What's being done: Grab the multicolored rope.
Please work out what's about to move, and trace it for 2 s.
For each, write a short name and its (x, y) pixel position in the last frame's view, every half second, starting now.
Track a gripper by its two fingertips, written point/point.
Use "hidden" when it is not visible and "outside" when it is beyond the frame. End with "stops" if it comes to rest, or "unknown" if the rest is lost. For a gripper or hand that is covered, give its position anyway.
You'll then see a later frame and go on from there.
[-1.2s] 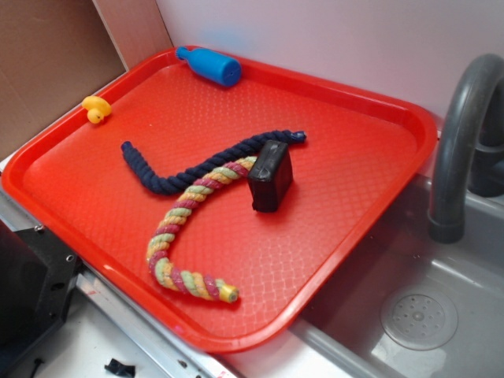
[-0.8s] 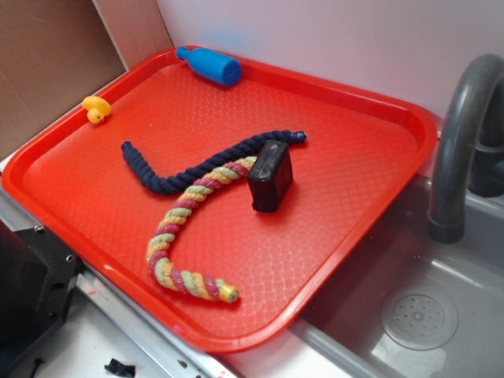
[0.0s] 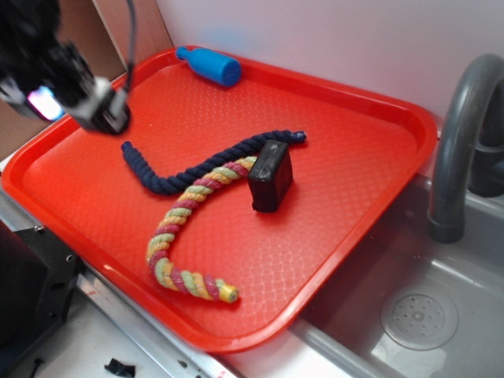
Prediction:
multicolored rope: (173, 224) (173, 224) (173, 224) (171, 223) (147, 174)
robot's right gripper: (42, 88)/(94, 94) (126, 171)/(173, 184) (170, 208)/(209, 226) (180, 213)/(208, 227) (174, 193)/(194, 203)

